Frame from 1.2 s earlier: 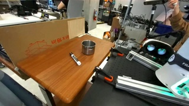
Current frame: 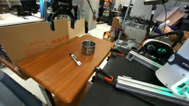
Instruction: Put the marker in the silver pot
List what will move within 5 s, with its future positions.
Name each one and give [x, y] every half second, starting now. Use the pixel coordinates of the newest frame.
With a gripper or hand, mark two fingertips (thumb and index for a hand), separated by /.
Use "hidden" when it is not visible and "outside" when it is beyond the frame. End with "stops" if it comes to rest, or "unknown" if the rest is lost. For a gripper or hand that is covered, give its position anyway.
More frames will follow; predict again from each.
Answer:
white marker with black cap: [75, 59] [75, 59] [75, 59] [75, 59] [74, 59] [70, 59] [63, 52] [61, 43] [67, 40] [74, 37] [79, 37]
human hand: [166, 27]/[162, 29] [167, 35]/[163, 37] [169, 39]/[165, 41] [170, 41]/[166, 43] [170, 40]/[165, 42] [169, 38]/[165, 39] [169, 30]/[164, 32] [171, 25]/[166, 26] [175, 25]/[170, 26] [178, 24]/[173, 26] [179, 25]/[174, 27]
gripper: [72, 28]/[54, 29] [72, 40]/[57, 44] [75, 49]/[62, 55] [75, 53]/[63, 59] [71, 54]/[66, 57] [68, 55]/[65, 57] [60, 49]/[57, 50] [56, 30]/[52, 31] [65, 26]/[62, 26] [72, 27]/[69, 27] [76, 29]/[73, 30]

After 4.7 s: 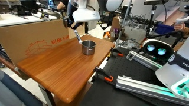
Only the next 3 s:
white marker with black cap: [77, 36] [81, 38] [85, 41] [88, 43] [88, 43] stops
human hand: [180, 24]/[175, 26] [179, 26]/[174, 27] [178, 28]/[173, 29] [178, 27]/[173, 29] [179, 23]/[174, 24] [180, 19]/[175, 20] [181, 16]/[176, 17]
gripper: [74, 28]/[71, 29] [77, 28]/[74, 29] [81, 32]/[78, 33] [84, 36]/[81, 37] [87, 35]/[78, 38] [86, 31]/[75, 34] [84, 27]/[71, 27]

